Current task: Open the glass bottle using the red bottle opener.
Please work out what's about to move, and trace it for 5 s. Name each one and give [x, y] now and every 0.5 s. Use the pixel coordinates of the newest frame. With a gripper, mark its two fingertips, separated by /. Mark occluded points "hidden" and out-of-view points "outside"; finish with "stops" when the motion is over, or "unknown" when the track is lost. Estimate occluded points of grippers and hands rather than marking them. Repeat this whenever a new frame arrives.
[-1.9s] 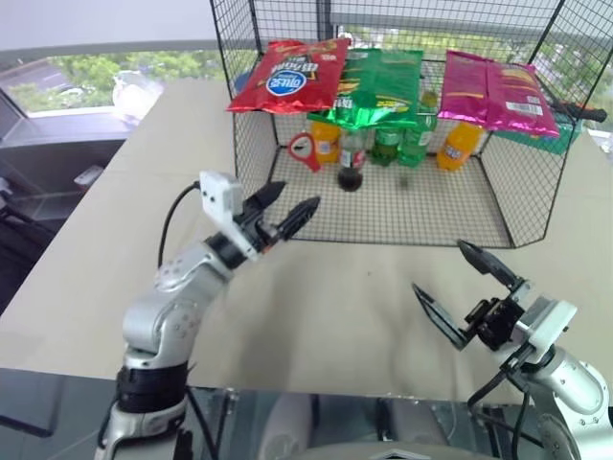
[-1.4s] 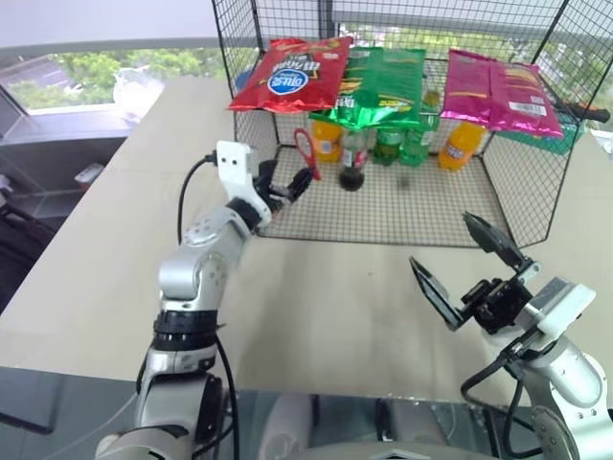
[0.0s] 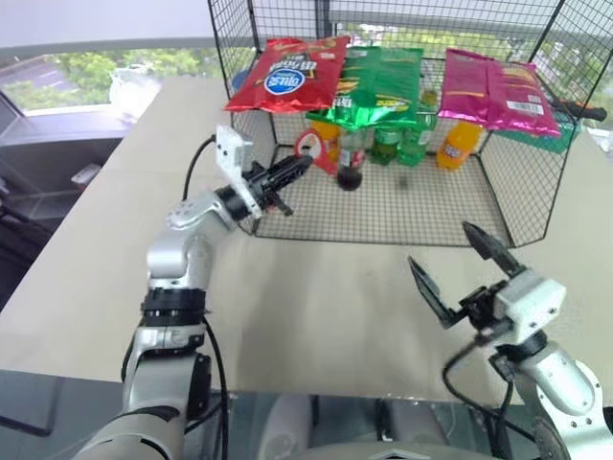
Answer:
red bottle opener: [314, 151] [351, 222] [358, 239] [368, 252] [390, 250] [412, 249] [429, 247] [430, 246] [433, 244] [441, 242] [449, 250]
glass cola bottle: [351, 156] [350, 156] [349, 156] [349, 156] [353, 156] [357, 156] [360, 155] [362, 154] [374, 163] [392, 183] [367, 233]
metal bottle cap: hidden hidden hidden hidden hidden hidden hidden hidden hidden [396, 135] [375, 187]
left gripper: [304, 156]/[312, 159] [339, 224]/[345, 229] [347, 236]/[353, 246] [348, 235]/[353, 261] [347, 205]/[361, 225] [347, 175]/[368, 189] [348, 150]/[375, 160] [349, 147]/[373, 154] [362, 157]/[386, 170] [382, 172]/[402, 197] [361, 218]/[375, 248]
right gripper: [463, 222]/[408, 256] [398, 213]/[366, 253] [366, 235]/[354, 256] [366, 253]/[357, 264] [387, 251]/[378, 260] [408, 249]/[399, 256] [424, 247]/[416, 253] [425, 246]/[416, 251] [428, 244]/[420, 250] [435, 241]/[426, 247] [443, 250]/[434, 256]

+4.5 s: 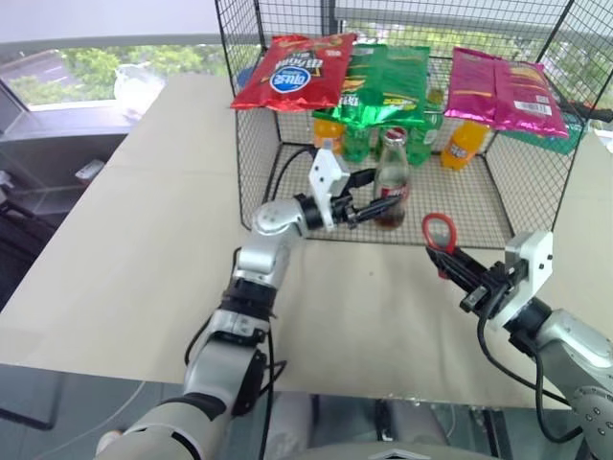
red bottle opener: [441, 242] [449, 250] [452, 247] [452, 246] [433, 235] [392, 224] [378, 227] [371, 230] [364, 231] [363, 228] [367, 221]
glass cola bottle: [392, 183] [367, 233] [357, 251] [357, 253] [359, 255] [358, 256] [354, 258] [350, 260] stops
metal bottle cap: [396, 135] [375, 187] [361, 210] [361, 215] [365, 217] [364, 218] [358, 222] [351, 224] [343, 225] [343, 223] [350, 219]
left gripper: [382, 172]/[402, 197] [361, 218]/[375, 248] [355, 226]/[370, 270] [366, 212]/[379, 259] [373, 214]/[382, 241] [371, 216]/[381, 239] [365, 220]/[375, 243] [358, 222]/[369, 246] [351, 222]/[362, 246] [351, 220]/[363, 243] [356, 218]/[368, 240]
right gripper: [435, 241]/[426, 247] [443, 250]/[434, 256] [446, 247]/[438, 253] [446, 245]/[439, 250] [428, 235]/[420, 241] [393, 218]/[386, 228] [381, 214]/[374, 229] [375, 216]/[368, 232] [367, 216]/[361, 233] [367, 213]/[361, 231] [370, 209]/[364, 224]

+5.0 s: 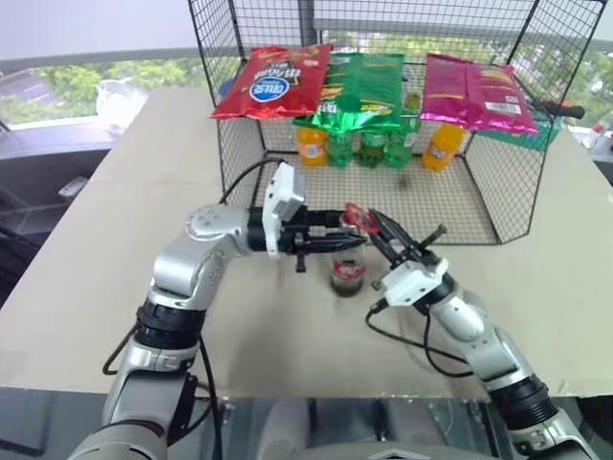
red bottle opener: [367, 221] [367, 224] [368, 226] [362, 227] [371, 221] [373, 219] [372, 222] [372, 225] [378, 226] [407, 227] [428, 255]
left gripper: [356, 218]/[368, 240] [355, 219]/[366, 241] [355, 220]/[365, 243] [350, 221]/[361, 244] [358, 222]/[369, 245] [361, 221]/[373, 246] [360, 221]/[371, 246] [360, 221]/[370, 246] [360, 222]/[370, 246] [367, 224]/[373, 248] [373, 226]/[376, 250]
right gripper: [370, 209]/[364, 224] [369, 210]/[364, 227] [369, 211]/[365, 229] [365, 212]/[360, 231] [371, 204]/[374, 222] [375, 205]/[372, 223] [375, 206]/[372, 224] [375, 207]/[372, 226] [380, 209]/[378, 227] [410, 219]/[405, 230] [430, 255]/[422, 261]

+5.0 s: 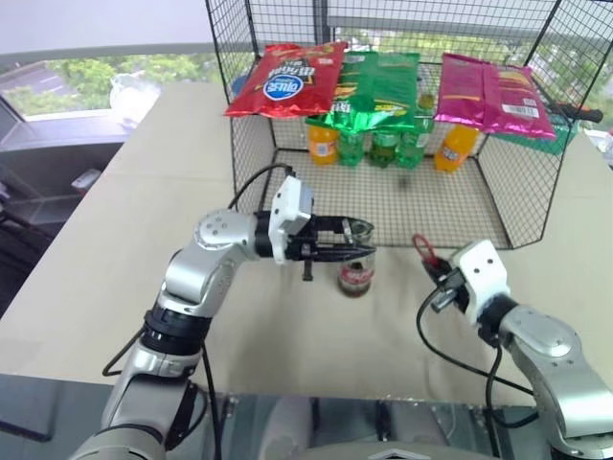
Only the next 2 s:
red bottle opener: [428, 255] [440, 268] stops
metal bottle cap: [348, 229] [347, 231] [243, 311] [247, 373] [244, 358]
left gripper: [373, 226]/[376, 250] [374, 227]/[377, 252] [357, 215]/[368, 263] [272, 201]/[296, 232] [215, 244]/[244, 267]
right gripper: [430, 255]/[422, 261] [454, 268]/[415, 285] [464, 233]/[426, 258] [461, 250]/[424, 280] [495, 286]/[459, 322]

